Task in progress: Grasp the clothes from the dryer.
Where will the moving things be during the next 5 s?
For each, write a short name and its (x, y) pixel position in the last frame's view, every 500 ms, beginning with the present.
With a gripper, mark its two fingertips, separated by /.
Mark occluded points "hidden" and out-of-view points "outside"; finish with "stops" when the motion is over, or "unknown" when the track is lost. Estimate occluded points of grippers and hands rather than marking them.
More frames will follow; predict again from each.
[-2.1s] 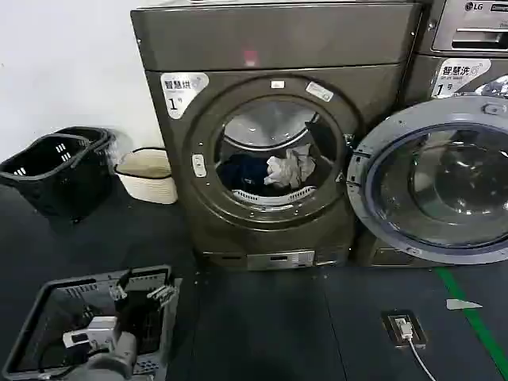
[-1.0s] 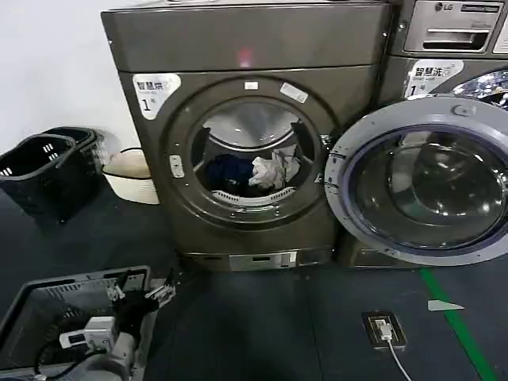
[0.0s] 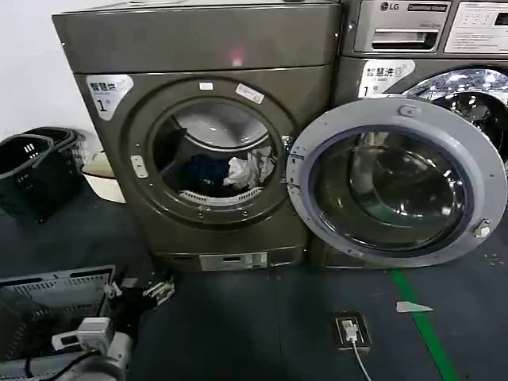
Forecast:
dark navy garment: (206, 174) (195, 174) (197, 174) (194, 181) (191, 188) (185, 197) (177, 206) (171, 216) (166, 230) (164, 241) (167, 245)
black two-finger gripper: (126, 267)/(171, 265) (127, 262)/(171, 263) (129, 256)/(173, 259) (129, 255)/(173, 258) (128, 254)/(172, 257) (127, 254)/(172, 257) (125, 256)/(171, 257) (125, 256)/(171, 256) (125, 255)/(171, 256) (124, 256)/(170, 257) (127, 250)/(172, 251)

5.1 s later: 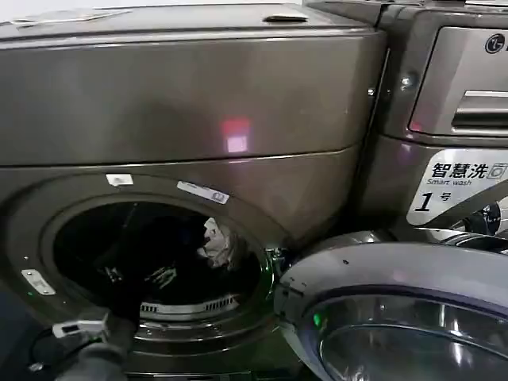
dark navy garment: (168, 246) (168, 246) (168, 246) (168, 246) (168, 246) (168, 246) (168, 247) (168, 248) (177, 249) (188, 250) (196, 253)
black two-finger gripper: (128, 248)/(173, 250) (153, 217)/(191, 221) (165, 212)/(200, 216) (173, 213)/(207, 216) (171, 231)/(204, 230) (159, 247)/(188, 248) (167, 250)/(180, 251) (170, 251)/(177, 252) (183, 240)/(189, 242) (198, 227)/(203, 230) (198, 225)/(203, 227)

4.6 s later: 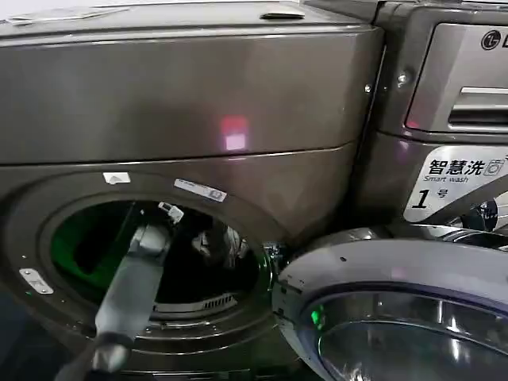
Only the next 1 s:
dark navy garment: (190, 250) (198, 254) (205, 259)

